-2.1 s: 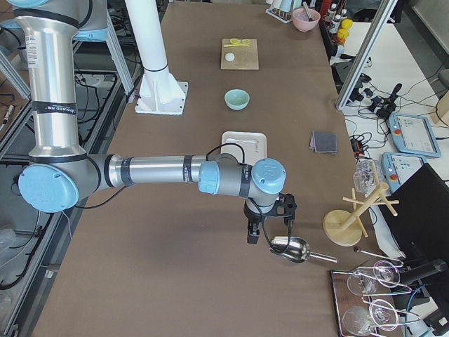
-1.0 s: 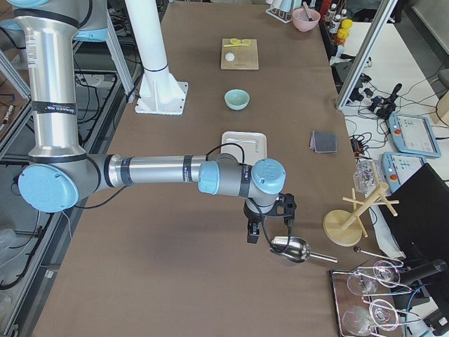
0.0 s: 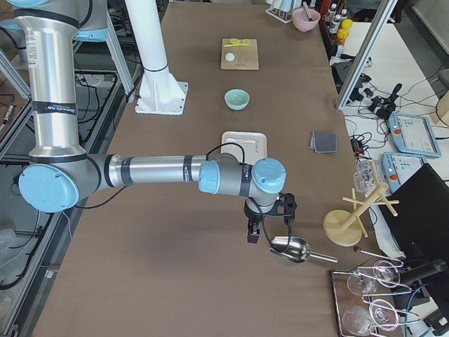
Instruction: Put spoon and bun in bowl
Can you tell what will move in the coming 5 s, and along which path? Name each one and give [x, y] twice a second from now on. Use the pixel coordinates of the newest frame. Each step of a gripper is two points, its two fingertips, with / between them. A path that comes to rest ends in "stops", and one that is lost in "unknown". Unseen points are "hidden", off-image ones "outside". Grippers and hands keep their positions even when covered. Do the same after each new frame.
white spoon: [239, 141] hidden hidden hidden [239, 141] [239, 141] [239, 141] [239, 141] [239, 141] [240, 137] [241, 132]
robot's left gripper: outside outside outside outside outside/[265, 2] [267, 1]/[265, 6] stops
robot's right gripper: [252, 212]/[250, 237] [252, 211]/[251, 236] [261, 195]/[264, 219] [269, 164]/[276, 183] [264, 135]/[269, 151] [249, 132]/[252, 146] [240, 136]/[243, 149] [243, 137]/[245, 148] [246, 141]/[248, 149] [247, 140]/[247, 143] [249, 133]/[250, 135]

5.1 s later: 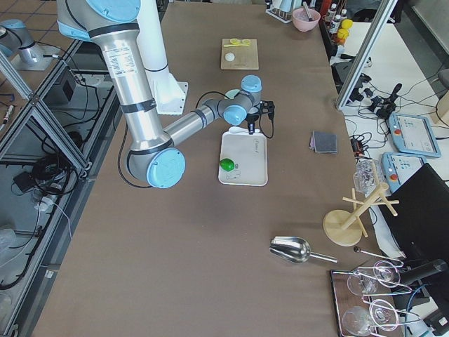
white spoon: [241, 131] [244, 113] [244, 103] [241, 96] [239, 92] [238, 91] [238, 92] [240, 96] [241, 100] stops
robot's left gripper: [268, 7]/[266, 11] [256, 26]/[254, 30] [244, 43]/[242, 49] [235, 53]/[233, 59] [232, 54]/[229, 60] [229, 58]/[228, 60] [232, 56]/[231, 57] [240, 56]/[240, 57] [241, 57]/[241, 58] [238, 68]/[238, 68] [245, 83]/[245, 83]
robot's right gripper: [250, 131]/[251, 133] [255, 115]/[255, 117] [253, 101]/[253, 104] [250, 95]/[250, 98] [247, 93]/[247, 96] [246, 93]/[246, 95] [244, 92]/[244, 94] [247, 93]/[247, 96] [248, 90]/[248, 98] [252, 88]/[251, 102] [254, 102]/[255, 117]

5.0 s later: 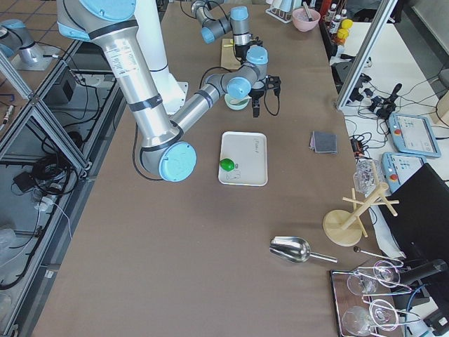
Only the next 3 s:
robot's left gripper: [244, 82]/[244, 83] [247, 89]/[247, 90] [248, 92]/[249, 94] [250, 80]/[250, 86] [259, 47]/[255, 55] [265, 13]/[263, 21] outside
robot's right gripper: [254, 101]/[255, 116] [254, 109]/[257, 124] [256, 111]/[259, 126] [260, 118]/[262, 133] [265, 127]/[268, 143] [265, 158]/[270, 177] [248, 197]/[256, 217]

